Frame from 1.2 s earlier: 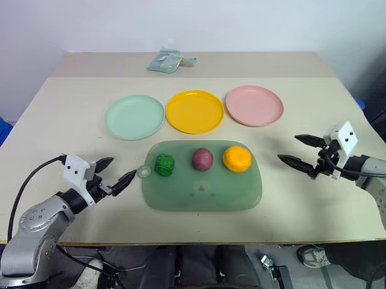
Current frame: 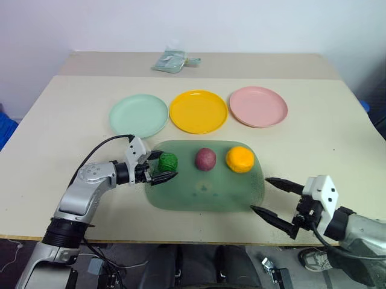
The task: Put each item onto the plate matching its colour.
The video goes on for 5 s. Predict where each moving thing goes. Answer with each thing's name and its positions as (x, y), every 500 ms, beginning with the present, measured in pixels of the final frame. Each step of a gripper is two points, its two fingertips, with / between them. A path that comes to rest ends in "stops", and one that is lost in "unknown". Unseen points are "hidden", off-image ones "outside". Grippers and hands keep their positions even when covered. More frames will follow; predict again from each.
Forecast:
green textured ball: (168, 163) (136, 120) (128, 119) stops
purplish-red ball: (206, 160) (206, 160) (203, 160) (202, 159) (208, 150) (247, 105) (252, 110) (255, 113) stops
yellow-orange ball: (240, 160) (240, 160) (238, 159) (237, 159) (237, 159) (235, 158) (234, 156) (236, 153) (235, 154) (234, 158) (212, 128)
left gripper: (164, 152)/(178, 173) (131, 114)/(146, 123) (112, 110)/(131, 115) (132, 142)/(150, 157) (156, 170)/(171, 196) (160, 163)/(177, 187) (162, 163)/(178, 188) (163, 164)/(179, 188) (162, 165)/(178, 189) (162, 165)/(178, 189) (157, 162)/(174, 185)
right gripper: (265, 179)/(250, 206) (253, 163)/(237, 189) (233, 147)/(219, 175) (215, 147)/(204, 169) (208, 141)/(200, 156) (246, 96)/(237, 107) (242, 113)/(235, 126) (233, 133)/(228, 146) (229, 138)/(222, 158) (234, 143)/(223, 167) (214, 119)/(202, 137)

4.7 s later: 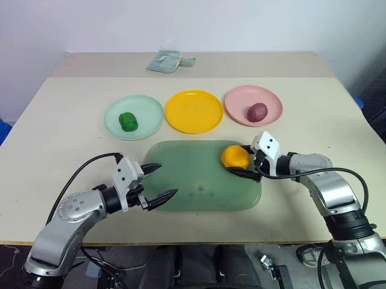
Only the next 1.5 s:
yellow-orange ball: (235, 158) (196, 108) (197, 112) (197, 113)
left gripper: (162, 165)/(178, 189) (154, 160)/(172, 182) (124, 156)/(147, 173) (92, 160)/(118, 172)
right gripper: (238, 146)/(226, 168) (199, 101)/(186, 117) (232, 109)/(217, 128) (273, 135)/(258, 154)

